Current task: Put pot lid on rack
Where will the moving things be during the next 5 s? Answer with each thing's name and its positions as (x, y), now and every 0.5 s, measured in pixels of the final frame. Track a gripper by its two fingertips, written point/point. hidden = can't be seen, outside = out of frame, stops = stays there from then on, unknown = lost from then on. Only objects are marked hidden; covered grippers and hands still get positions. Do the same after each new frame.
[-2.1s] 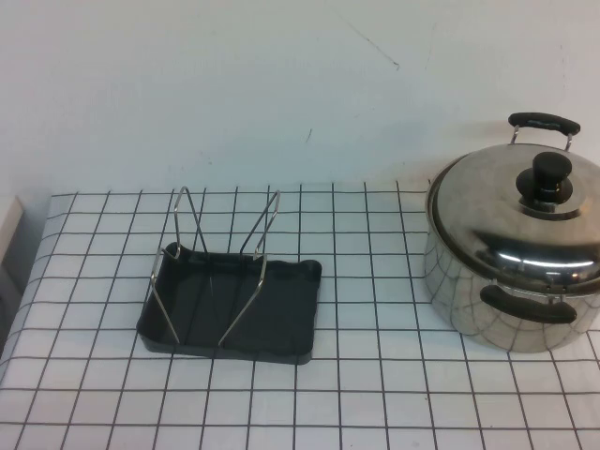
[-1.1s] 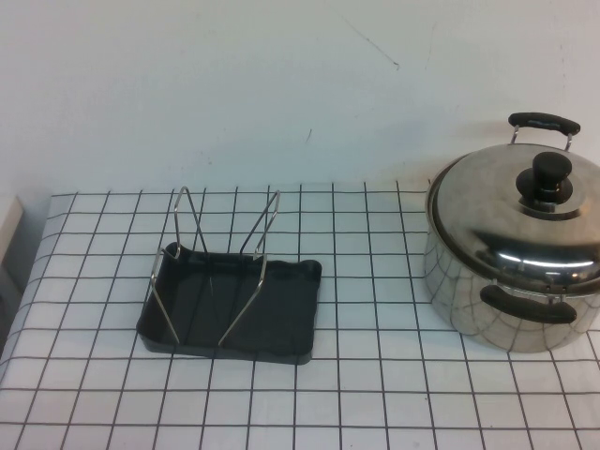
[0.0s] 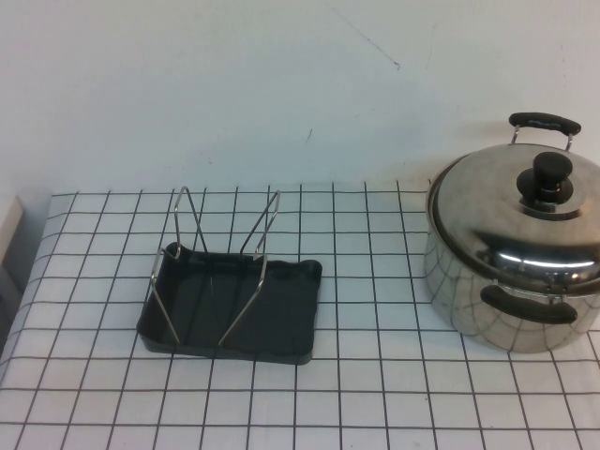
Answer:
steel pot lid with black knob: (538, 214) (538, 214) (538, 214) (538, 214) (538, 197) (538, 177) (449, 161) (299, 147) (203, 136) (199, 162) (202, 203)
robot's left gripper: outside outside outside outside outside outside outside (256, 85)/(258, 83) (244, 101)/(247, 99) (251, 118)/(253, 116) (257, 199)/(259, 198)
robot's right gripper: outside outside outside (567, 123)/outside (504, 171)/(561, 153) (519, 144)/(550, 133) (525, 38)/(562, 14) outside outside outside outside

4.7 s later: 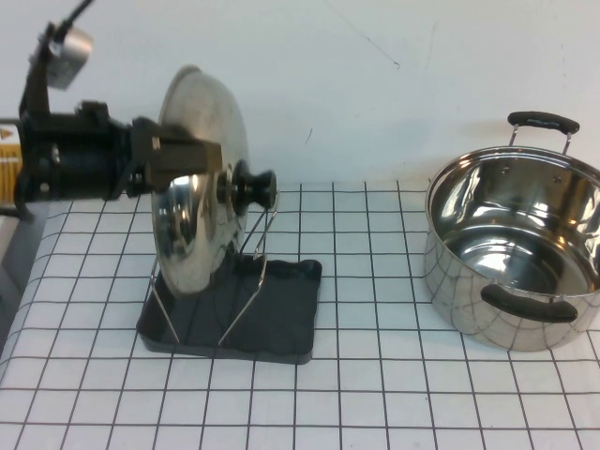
steel pot lid with black knob: (202, 181) (202, 218) (202, 224) (208, 241) stops
robot's left gripper: (257, 156)/(259, 155) (255, 198)/(258, 198) (259, 203)/(262, 202) (269, 228)/(271, 227) (251, 226)/(278, 221) (217, 154)/(245, 144) outside outside outside outside outside

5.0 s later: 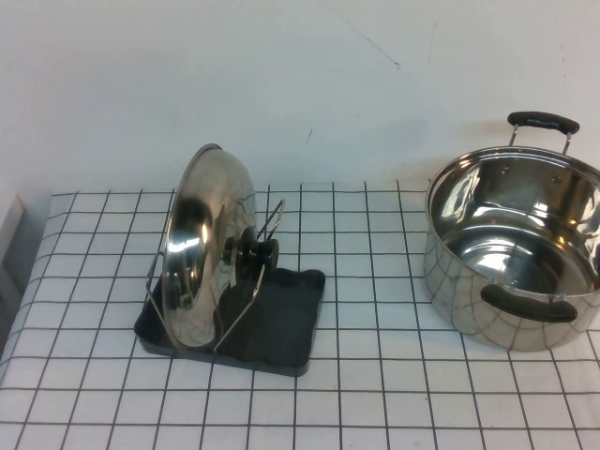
robot's left gripper: outside outside (89, 209)/(89, 209) (153, 277)/(153, 277) outside outside outside outside outside stops

